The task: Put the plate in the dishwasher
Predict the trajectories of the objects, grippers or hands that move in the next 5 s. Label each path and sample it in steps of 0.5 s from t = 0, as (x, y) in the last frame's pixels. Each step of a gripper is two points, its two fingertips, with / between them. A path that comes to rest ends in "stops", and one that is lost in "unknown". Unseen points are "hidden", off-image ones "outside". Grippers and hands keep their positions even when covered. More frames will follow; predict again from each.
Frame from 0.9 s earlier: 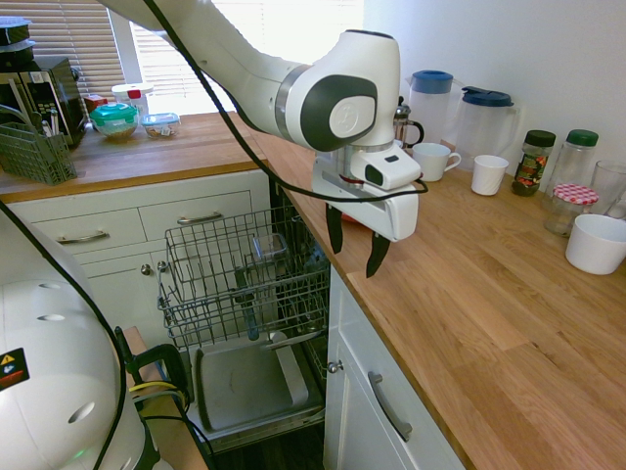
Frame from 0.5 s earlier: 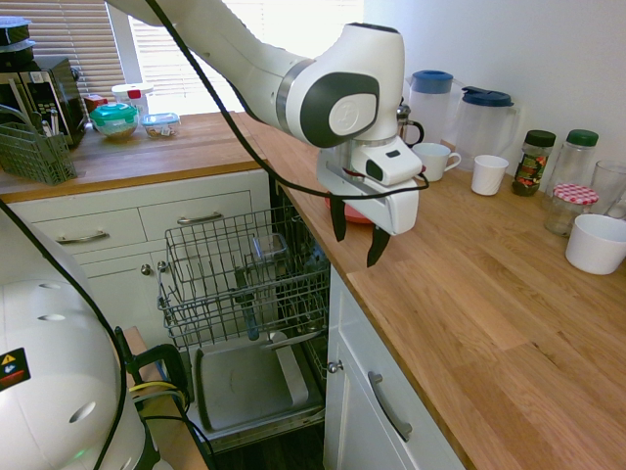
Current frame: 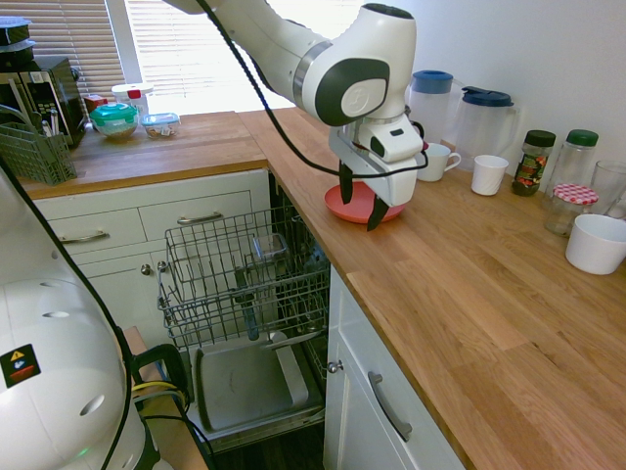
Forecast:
red plate: (365, 202) (365, 202) (365, 202) (365, 202) (365, 202) (363, 200) (360, 199) (363, 191) (339, 165) (277, 159) (259, 163)
gripper: (374, 225)/(351, 200) (383, 218)/(367, 191) (389, 227)/(376, 199) (393, 228)/(380, 200) (392, 227)/(378, 199) (387, 220)/(379, 204) (384, 219)/(381, 213) (387, 202)/(387, 202) (373, 156)/(373, 156) (290, 134)/(290, 134) (280, 124)/(280, 124)

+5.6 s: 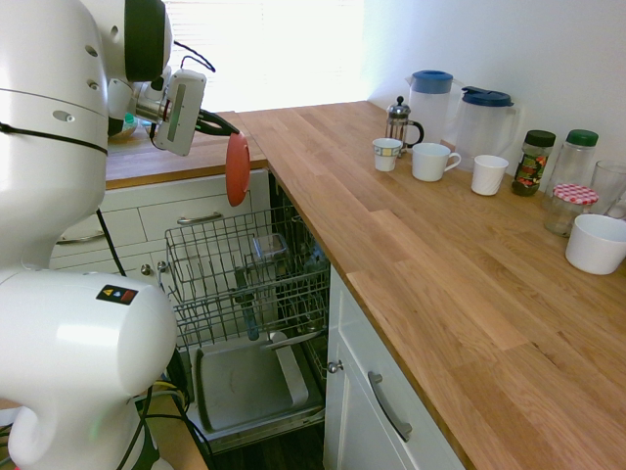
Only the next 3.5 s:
red plate: (238, 168) (226, 180) (221, 207) (224, 232) (227, 249) (226, 252) stops
gripper: (235, 129)/(235, 129) (216, 141)/(216, 141) (213, 175)/(213, 175) (220, 201)/(220, 201) (222, 217)/(222, 217) (221, 218)/(221, 218) (219, 215)/(217, 220) (203, 196)/(197, 214)

